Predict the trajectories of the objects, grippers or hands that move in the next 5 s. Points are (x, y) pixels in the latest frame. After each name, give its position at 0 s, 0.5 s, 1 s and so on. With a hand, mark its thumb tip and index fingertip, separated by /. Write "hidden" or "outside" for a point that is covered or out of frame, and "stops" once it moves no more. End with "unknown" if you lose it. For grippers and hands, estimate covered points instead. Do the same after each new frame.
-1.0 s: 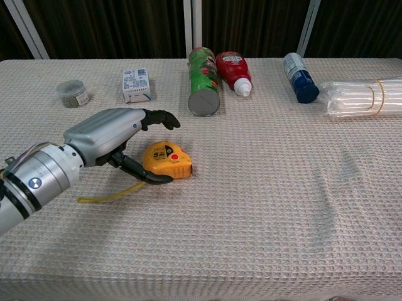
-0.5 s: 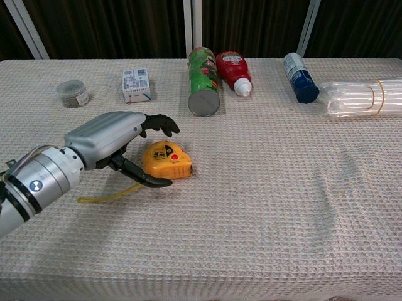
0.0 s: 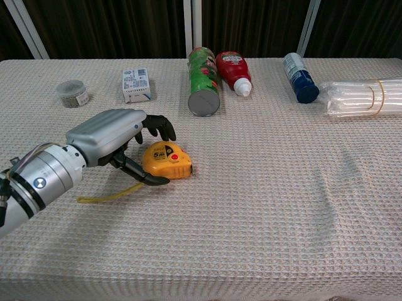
yellow tape measure: (167, 161) (163, 161) (175, 138) (204, 90) (227, 63) (233, 62) (232, 65) (231, 64) (233, 61) (232, 59) (208, 66)
left robot hand: (168, 181)/(174, 139) (159, 181)/(173, 142) (173, 159)/(183, 118) (204, 115)/(208, 70) (229, 87)/(229, 42) (237, 85)/(232, 42) (238, 88)/(233, 45) (238, 88)/(232, 44) (239, 85)/(233, 41) (237, 83)/(231, 39) (211, 90)/(208, 45)
right robot hand: outside outside outside (361, 74)/(377, 0) (296, 65)/(302, 2) (262, 68)/(263, 10) (259, 65)/(259, 18) (258, 58)/(259, 23) (259, 44)/(262, 31) (265, 37)/(266, 32) (315, 1)/(316, 0)

